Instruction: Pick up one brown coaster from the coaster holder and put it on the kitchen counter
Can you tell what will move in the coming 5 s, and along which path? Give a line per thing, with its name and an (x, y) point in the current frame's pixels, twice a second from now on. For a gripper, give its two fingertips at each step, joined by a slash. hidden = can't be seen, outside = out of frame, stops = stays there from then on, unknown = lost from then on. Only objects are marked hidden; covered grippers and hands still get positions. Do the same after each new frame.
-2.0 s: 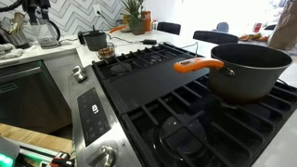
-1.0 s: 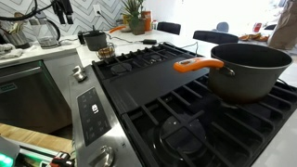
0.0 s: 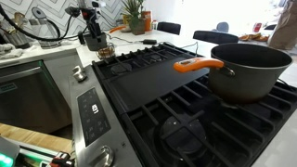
gripper: (100, 42)/(95, 39) (102, 44)/(97, 40) (105, 46)/(100, 43) (106, 51)/(102, 47) stops

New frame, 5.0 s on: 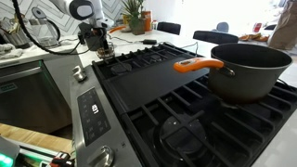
brown round coaster: (105, 52) (105, 52) (105, 52) (104, 51) (104, 49) (103, 45) (102, 43) (102, 43) (102, 43) (105, 37) (108, 29)
gripper: (107, 53)/(103, 47) (107, 53)/(103, 48) (107, 53)/(103, 47) (107, 53)/(103, 47) (108, 48)/(104, 42) (106, 42)/(101, 34) (103, 40)/(98, 32) (101, 44)/(97, 37) (102, 43)/(101, 42) (101, 40)/(100, 39) (108, 31)/(108, 29)

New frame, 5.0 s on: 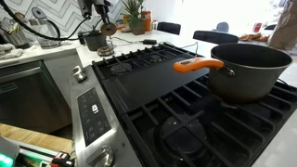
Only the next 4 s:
brown round coaster: (108, 29) (114, 29) (119, 31) (126, 36) (129, 39) (129, 42) (129, 44) (131, 47) (131, 47)
gripper: (108, 31)/(108, 29) (113, 30)/(112, 29) (119, 34)/(119, 32) (127, 37)/(127, 36) (128, 40)/(128, 38) (129, 45)/(129, 43) (129, 47)/(128, 41) (133, 49)/(130, 39) (132, 43)/(127, 35)

